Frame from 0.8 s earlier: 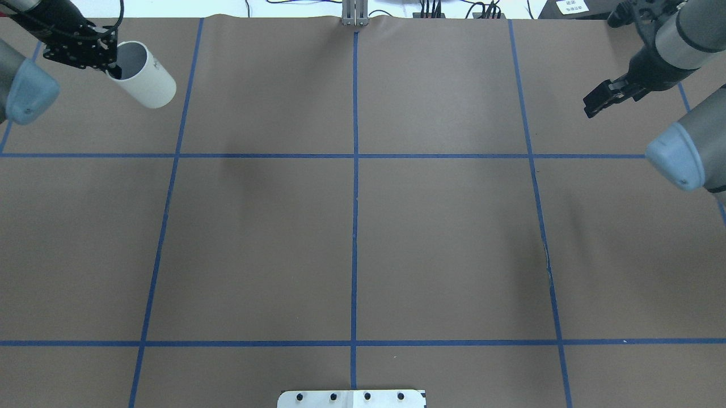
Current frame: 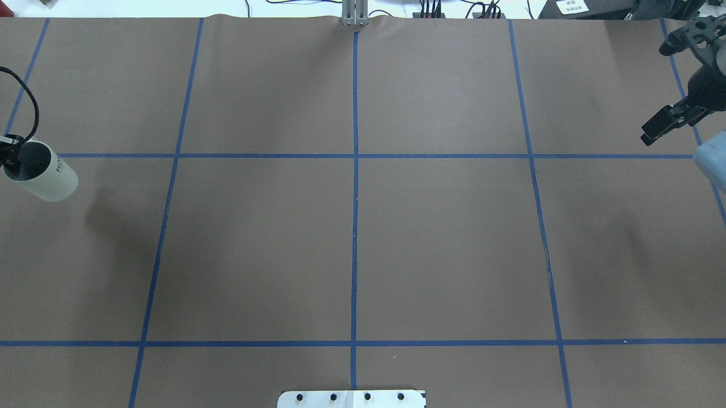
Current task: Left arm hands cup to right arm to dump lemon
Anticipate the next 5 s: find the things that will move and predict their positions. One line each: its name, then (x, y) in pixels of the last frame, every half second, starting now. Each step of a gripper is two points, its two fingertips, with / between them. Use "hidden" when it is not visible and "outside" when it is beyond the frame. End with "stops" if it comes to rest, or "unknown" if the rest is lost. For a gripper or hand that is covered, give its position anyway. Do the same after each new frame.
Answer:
white mug: (42, 171) (53, 194) (58, 205) stops
robot's left gripper: (18, 168)/(20, 168) (29, 191)/(31, 191) (38, 202)/(40, 202) (18, 196)/(59, 199) outside/(27, 160) outside outside outside outside stops
robot's right gripper: (645, 141)/(685, 123) (650, 147)/(690, 129) (650, 148)/(690, 130) (648, 148)/(688, 131) (674, 128)/(718, 113) outside outside outside outside outside outside

